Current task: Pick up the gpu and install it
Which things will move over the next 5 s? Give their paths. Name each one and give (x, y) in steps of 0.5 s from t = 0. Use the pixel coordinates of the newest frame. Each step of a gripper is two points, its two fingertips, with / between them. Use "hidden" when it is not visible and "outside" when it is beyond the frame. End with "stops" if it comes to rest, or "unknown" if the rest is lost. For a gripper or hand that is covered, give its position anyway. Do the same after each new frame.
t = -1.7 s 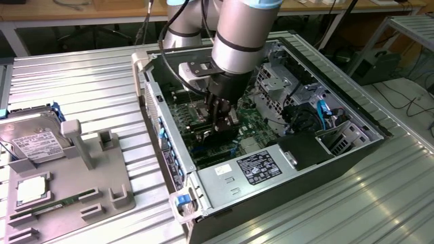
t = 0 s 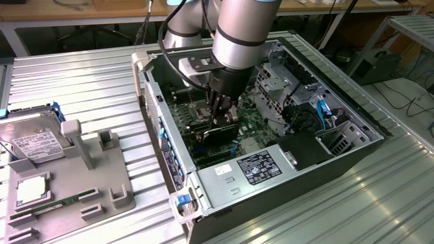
gripper: (214, 124)/(214, 124) (212, 124)/(212, 125) (207, 125)/(208, 126) (204, 126)/(204, 127) (202, 127)/(202, 127) (200, 128)/(201, 128) (197, 129)/(197, 129) (189, 131)/(189, 131) (184, 131)/(184, 131) (185, 128)/(185, 128) (187, 125)/(187, 125)

